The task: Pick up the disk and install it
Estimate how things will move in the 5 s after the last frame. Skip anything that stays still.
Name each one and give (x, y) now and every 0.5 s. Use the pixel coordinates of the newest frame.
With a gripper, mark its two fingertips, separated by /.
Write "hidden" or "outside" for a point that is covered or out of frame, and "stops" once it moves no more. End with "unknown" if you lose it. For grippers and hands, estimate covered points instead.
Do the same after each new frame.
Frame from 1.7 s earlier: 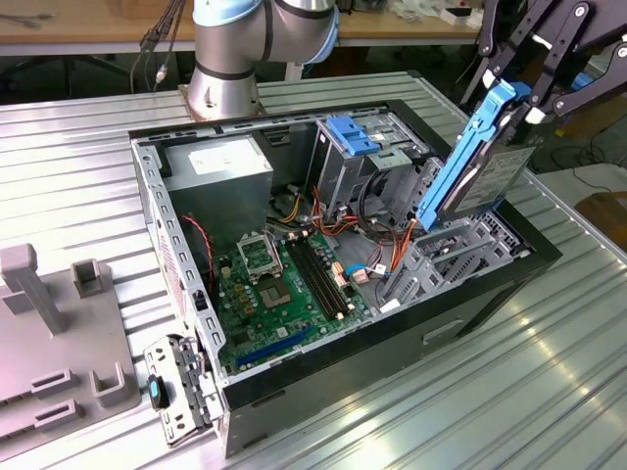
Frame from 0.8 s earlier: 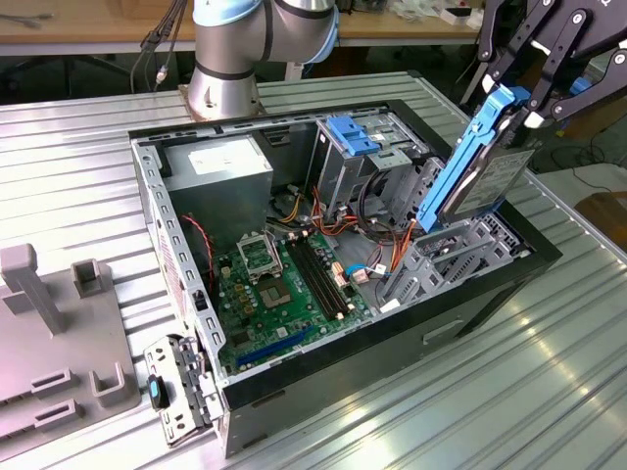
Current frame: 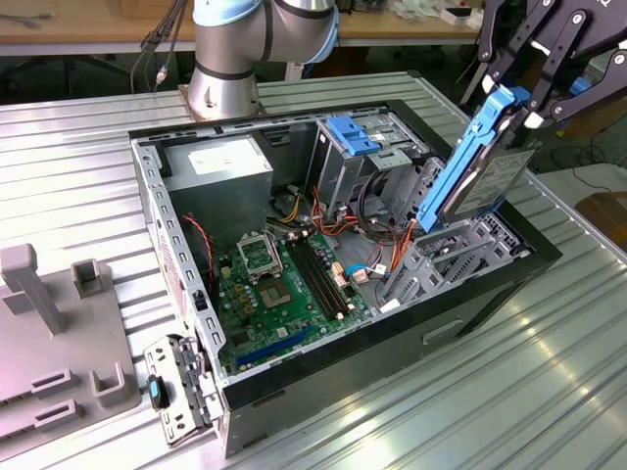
hard disk in blue caddy: (489, 158) (490, 159) (491, 160) (493, 162) (492, 165) (490, 172) (486, 180) (480, 190) stops
gripper: (488, 120)/(510, 139) (492, 122)/(514, 141) (492, 123)/(513, 142) (491, 124)/(513, 143) (489, 130)/(510, 149) (489, 139)/(509, 157) (483, 146)/(502, 165) (480, 155)/(499, 173) (481, 161)/(499, 180) stops

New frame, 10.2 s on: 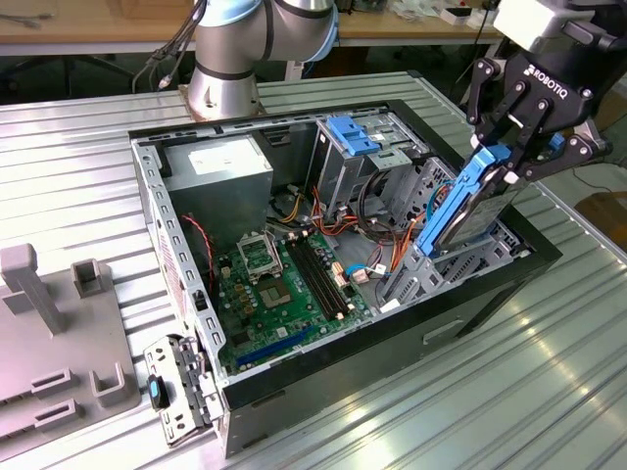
hard disk in blue caddy: (476, 199) (476, 200) (475, 201) (475, 202) (475, 202) (475, 202) (472, 207) (455, 234) (439, 260) stops
gripper: (475, 167)/(493, 186) (475, 168)/(492, 187) (473, 172)/(490, 190) (470, 175)/(487, 193) (471, 174)/(488, 192) (470, 171)/(487, 190) (465, 174)/(482, 193) (462, 176)/(478, 195) (461, 175)/(479, 195) (471, 181)/(482, 193) (483, 191)/(484, 192)

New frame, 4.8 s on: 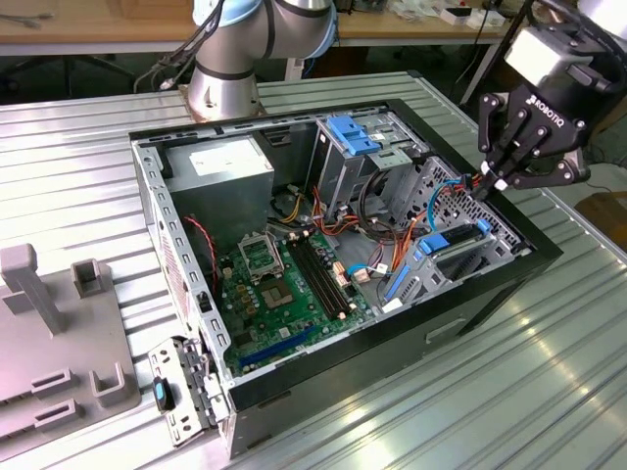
gripper: (481, 190)/(482, 191) (482, 195)/(482, 195) (482, 196)/(482, 196) (493, 192)/(493, 193) (501, 190)/(502, 190) (509, 188)/(509, 188) (512, 184)/(512, 184) (507, 182)/(507, 182) (494, 169)/(495, 169) stops

